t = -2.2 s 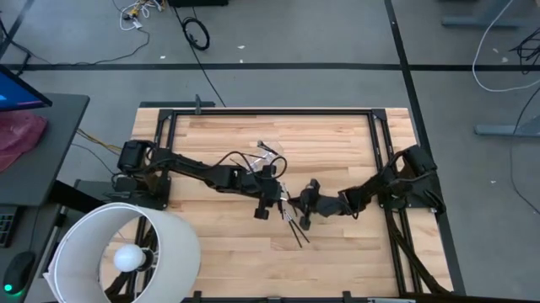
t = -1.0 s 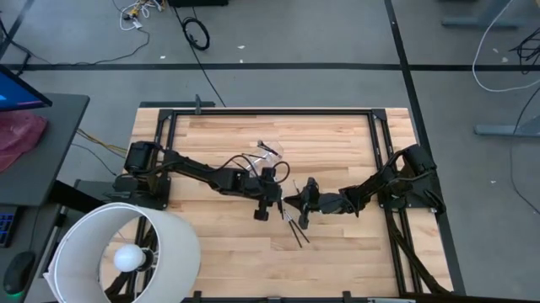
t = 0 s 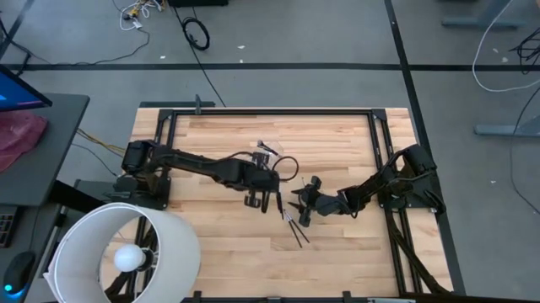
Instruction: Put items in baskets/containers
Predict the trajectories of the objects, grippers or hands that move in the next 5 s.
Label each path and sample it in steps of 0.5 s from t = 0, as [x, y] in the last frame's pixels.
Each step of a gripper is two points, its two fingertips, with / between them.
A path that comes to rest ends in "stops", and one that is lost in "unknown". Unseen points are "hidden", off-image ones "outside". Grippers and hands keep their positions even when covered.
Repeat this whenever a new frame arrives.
pink-tipped makeup brush: [306, 195] [310, 194] [314, 193] [319, 192] [326, 191] [335, 189] [343, 188] [340, 187] [321, 191] [292, 189] [277, 188]
black makeup brush: [272, 179] hidden hidden hidden hidden hidden hidden hidden [257, 157] stops
robot's left gripper: [266, 177]/[265, 179] [249, 148]/[248, 150] [247, 154]/[246, 156] [250, 155]/[248, 160] [249, 148]/[248, 155] [246, 137]/[247, 145] [250, 140]/[251, 148] [254, 148]/[255, 156] [274, 190]/[273, 196] [284, 189]/[283, 194] [279, 187]/[278, 193]
robot's right gripper: [288, 203]/[291, 193] [288, 204]/[291, 193] [288, 204]/[292, 193] [288, 204]/[292, 193] [289, 203]/[293, 191] [337, 183]/[346, 176] [335, 182]/[342, 176] [335, 179]/[335, 178] [308, 189]/[308, 188] [288, 190]/[288, 189] [280, 188]/[280, 188]

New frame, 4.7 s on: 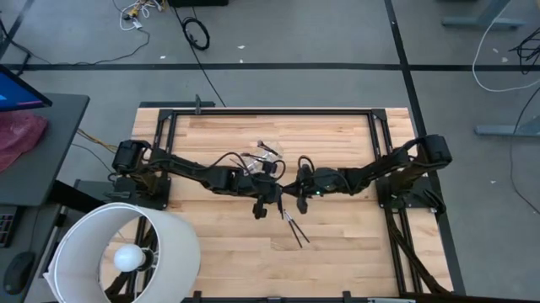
pink-tipped makeup brush: [280, 189] [276, 188] [276, 188] [276, 188] [275, 186] [270, 173] [260, 156] [248, 154] [242, 161] [246, 163] [249, 165]
robot's left gripper: [283, 187]/[282, 192] [279, 186]/[277, 192] [278, 186]/[277, 190] [278, 187]/[278, 189] [277, 187]/[277, 188] [270, 174]/[270, 174] [253, 153]/[253, 153] [238, 145]/[238, 145] [237, 148]/[237, 148] [241, 139]/[241, 139] [252, 146]/[250, 147]
robot's right gripper: [282, 191]/[282, 190] [279, 189]/[279, 189] [278, 191]/[278, 191] [278, 190]/[278, 190] [278, 186]/[279, 183] [278, 179]/[279, 170] [282, 172]/[283, 161] [284, 174]/[285, 165] stops

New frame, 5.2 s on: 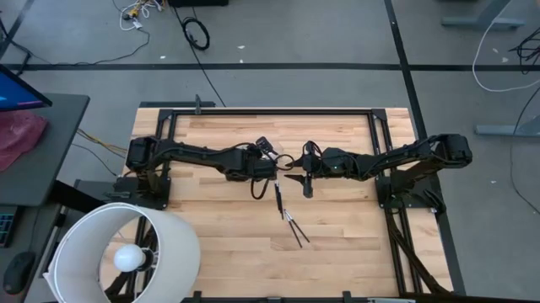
thin black makeup brush: [297, 226] [297, 226] [297, 226] [298, 223] [298, 219] [297, 214] [291, 210] [284, 206] [281, 205] [278, 199] [264, 179]
robot's left gripper: [253, 147]/[250, 150] [257, 135]/[253, 140] [247, 116]/[249, 123] [248, 117]/[250, 124] [263, 160]/[264, 167] [280, 200]/[280, 204] [279, 201]/[279, 209] [277, 198]/[277, 208] [279, 199]/[279, 204] [279, 201]/[279, 203] [262, 177]/[261, 179]
robot's right gripper: [284, 175]/[285, 166] [292, 195]/[293, 186] [296, 221]/[298, 212] [291, 222]/[294, 213] [295, 214]/[295, 213] [292, 213]/[292, 212] [287, 205]/[287, 205] [284, 205]/[284, 205] [283, 206]/[284, 205] [283, 207]/[284, 201] [286, 209]/[288, 198]

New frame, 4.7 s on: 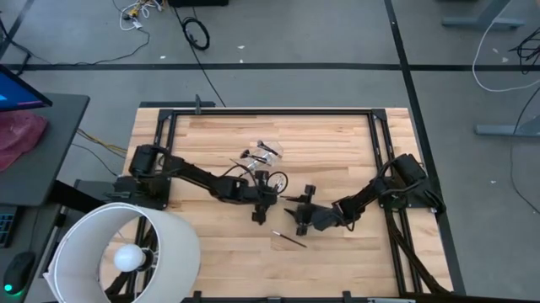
thin black makeup brush: [277, 196] [260, 173] hidden [237, 164] hidden hidden hidden hidden [245, 165] stops
robot's left gripper: [274, 195]/[274, 196] [255, 161]/[254, 162] [229, 151]/[229, 151] [228, 160]/[227, 161] [234, 161]/[233, 163] [238, 152]/[236, 158] [256, 153]/[256, 162] [257, 169]/[256, 177] [262, 205]/[261, 214] [272, 225]/[271, 232] [274, 224]/[273, 232]
robot's right gripper: [284, 209]/[286, 200] [286, 209]/[288, 198] [287, 211]/[289, 201] [286, 209]/[289, 199] [285, 210]/[288, 200] [282, 225]/[283, 214] [287, 246]/[289, 234] [281, 240]/[284, 231] [280, 233]/[280, 232] [277, 230]/[277, 229] [275, 229]/[275, 228]

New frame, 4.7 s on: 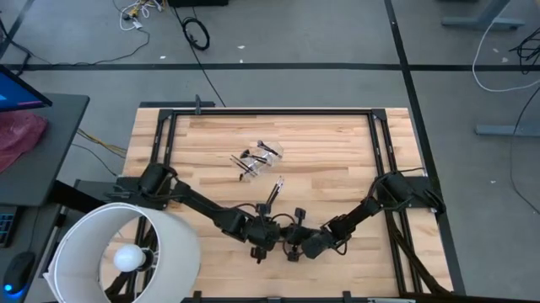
thin black makeup brush: [281, 233] [281, 232] [281, 231] [269, 221] hidden hidden hidden hidden hidden hidden hidden
robot's left gripper: [273, 227]/[272, 234] [274, 227]/[273, 231] [273, 229]/[273, 230] [260, 212]/[260, 213] [255, 164]/[254, 165] [237, 153]/[237, 154] [242, 145]/[242, 146] [241, 140]/[241, 140] [251, 144]/[249, 146] [253, 144]/[251, 149] [245, 147]/[244, 152]
robot's right gripper: [276, 230]/[276, 229] [274, 229]/[274, 228] [274, 229]/[274, 227] [279, 233]/[282, 222] [287, 235]/[289, 223] [289, 232]/[291, 221] [289, 232]/[291, 221] [289, 232]/[291, 221] [292, 231]/[294, 220] [294, 231]/[296, 220] [299, 227]/[301, 215]

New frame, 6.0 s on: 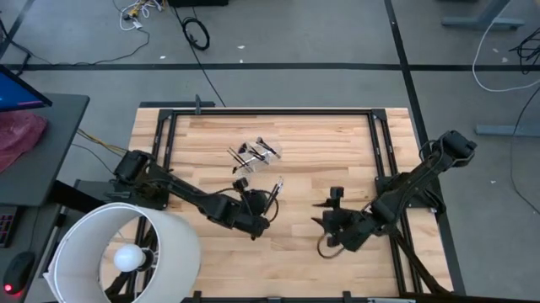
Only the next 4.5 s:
slim black makeup brush: [273, 199] [273, 199] [273, 199] [273, 199] [278, 204] [285, 212] [293, 221] [298, 230] [303, 238] [307, 246]
slim black makeup brush: [272, 192] [272, 192] [272, 192] [272, 192] [272, 190] [273, 188] [273, 185] [277, 179] [282, 169] [288, 160]
robot's left gripper: [263, 192]/[265, 197] [270, 193]/[273, 197] [270, 189]/[273, 193] [270, 185]/[273, 188] [269, 188]/[269, 189] [273, 186]/[273, 186] [274, 186]/[274, 187] [273, 182]/[274, 184] [272, 181]/[274, 184] [263, 174]/[265, 177]
robot's right gripper: [312, 217]/[313, 205] [302, 201]/[302, 190] [294, 198]/[293, 187] [291, 191]/[289, 182] [287, 182]/[286, 173] [287, 185]/[285, 176] [283, 186]/[281, 179] [283, 183]/[283, 182] [285, 181]/[285, 181] [291, 161]/[291, 161]

